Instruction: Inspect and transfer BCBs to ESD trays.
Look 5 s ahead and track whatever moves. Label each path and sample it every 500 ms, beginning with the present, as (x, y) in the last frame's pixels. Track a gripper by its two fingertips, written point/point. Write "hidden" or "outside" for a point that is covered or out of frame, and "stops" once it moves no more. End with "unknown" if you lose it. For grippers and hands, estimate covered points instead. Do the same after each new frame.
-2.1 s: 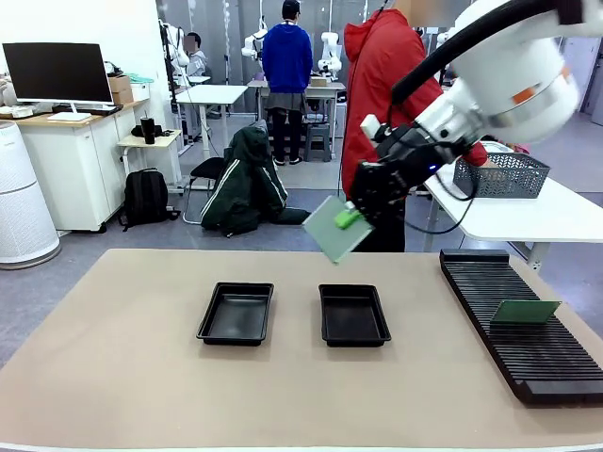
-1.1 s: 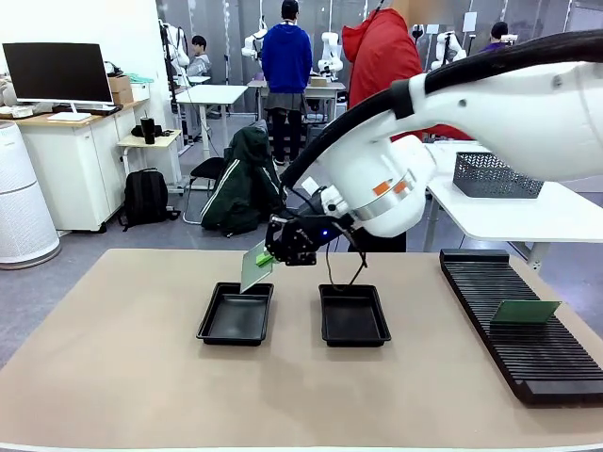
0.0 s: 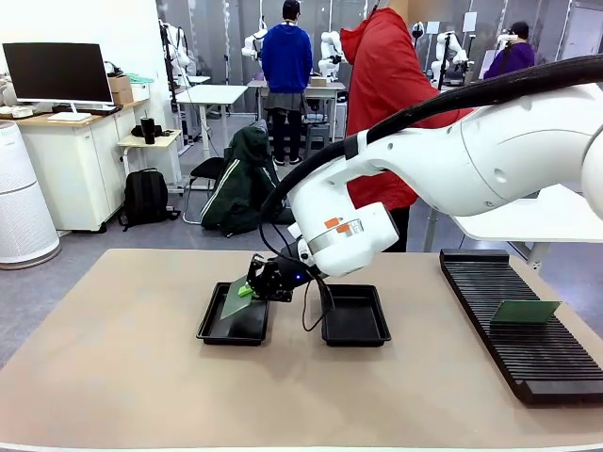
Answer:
green circuit board: (236, 297) (231, 307) (230, 311) (231, 313) (232, 315) (234, 315) (237, 316) (238, 321) stops
robot's right gripper: (242, 296)/(241, 295) (235, 306)/(234, 305) (235, 309)/(234, 308) (235, 309)/(234, 309) (237, 314)/(232, 309) (240, 317)/(227, 306) (250, 315)/(227, 303) (263, 301)/(228, 290) (279, 290)/(237, 285) (285, 284)/(243, 281) (285, 284)/(243, 281)

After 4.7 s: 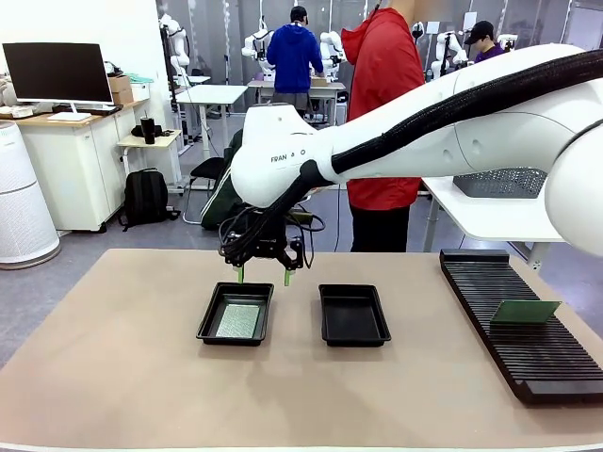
robot's left gripper: outside outside outside outside outside outside (72, 121)/(25, 142) (144, 166)/(96, 181) (197, 203)/(151, 212) (220, 240)/(176, 244) (225, 274)/(182, 275)
robot's right gripper: (285, 284)/(243, 281) (285, 284)/(243, 281) (285, 284)/(243, 281) (285, 284)/(243, 281) (285, 284)/(243, 281) (288, 275)/(247, 267) (301, 273)/(261, 256) (319, 271)/(283, 246) (340, 272)/(310, 242) (348, 272)/(320, 241) (347, 273)/(318, 242)

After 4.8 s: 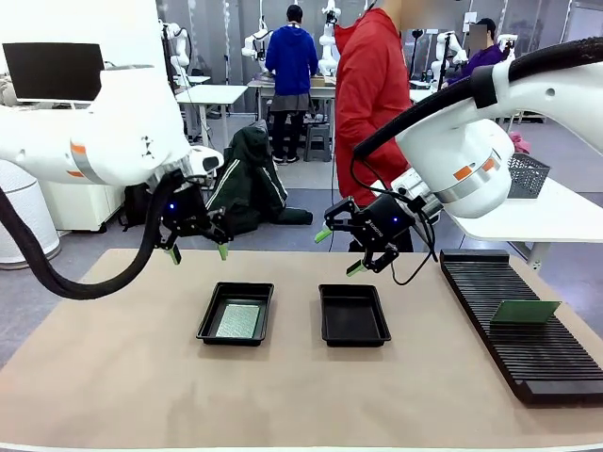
robot's left gripper: (224, 261)/(180, 264) (226, 289)/(184, 289) (229, 299)/(189, 299) (229, 306)/(190, 306) (226, 304)/(190, 303) (225, 308)/(192, 308) (224, 311)/(195, 311) (222, 315)/(203, 314) (219, 314)/(210, 313) (214, 313)/(213, 313) (214, 312)/(213, 312)

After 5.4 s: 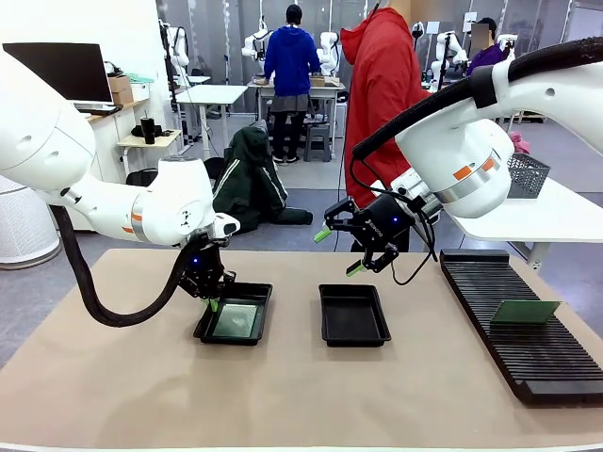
green circuit board: (236, 320) (234, 320) (226, 315) (207, 307) (170, 302) (127, 304) (106, 306) (101, 311) (100, 315) (101, 319) (102, 320)
black plastic tray: (234, 314) (233, 312) (225, 308) (206, 299) (169, 293) (127, 295) (106, 298) (100, 302) (99, 307) (101, 311) (101, 313)
robot's left gripper: (214, 312)/(213, 312) (213, 312)/(213, 312) (205, 307)/(204, 307) (190, 299)/(189, 299) (152, 292)/(151, 293) (109, 295)/(108, 296) (88, 298)/(86, 299) (82, 303)/(80, 304) (81, 307)/(79, 307) (83, 312)/(81, 312) (84, 313)/(82, 314)

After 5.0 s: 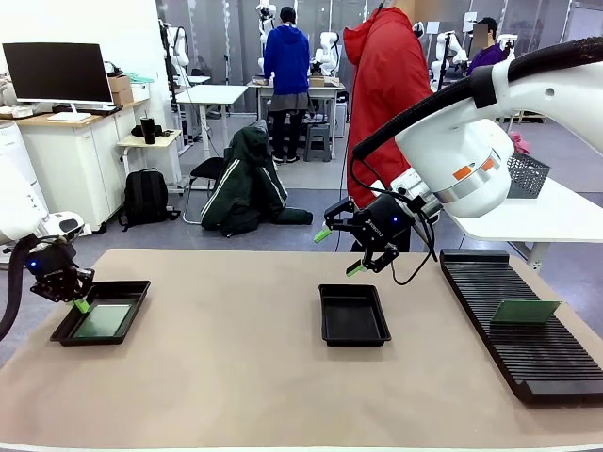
robot's left gripper: (84, 313)/(82, 314) (92, 309)/(72, 312) (91, 297)/(53, 302) (79, 280)/(39, 283) (70, 265)/(27, 265) stops
robot's right gripper: (347, 273)/(318, 241) (347, 273)/(318, 242) (347, 273)/(318, 241) (347, 273)/(318, 242) (347, 273)/(318, 242) (347, 273)/(318, 241) (347, 273)/(318, 241) (347, 273)/(318, 241) (347, 273)/(318, 241) (356, 265)/(325, 236) (425, 243)/(386, 224)

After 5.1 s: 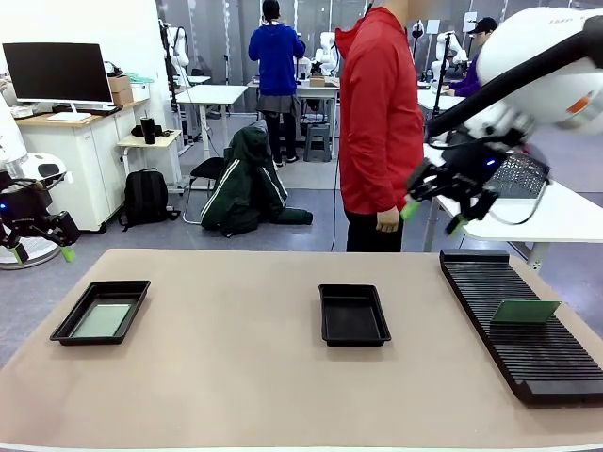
robot's right gripper: (444, 235)/(404, 219) (528, 214)/(494, 211) (581, 205)/(569, 219) (598, 207)/(600, 227) (597, 207)/(598, 226) (589, 212)/(596, 235) (579, 234)/(596, 263) (563, 249)/(587, 279) (551, 260)/(573, 289) (536, 275)/(556, 304) (525, 284)/(544, 313)

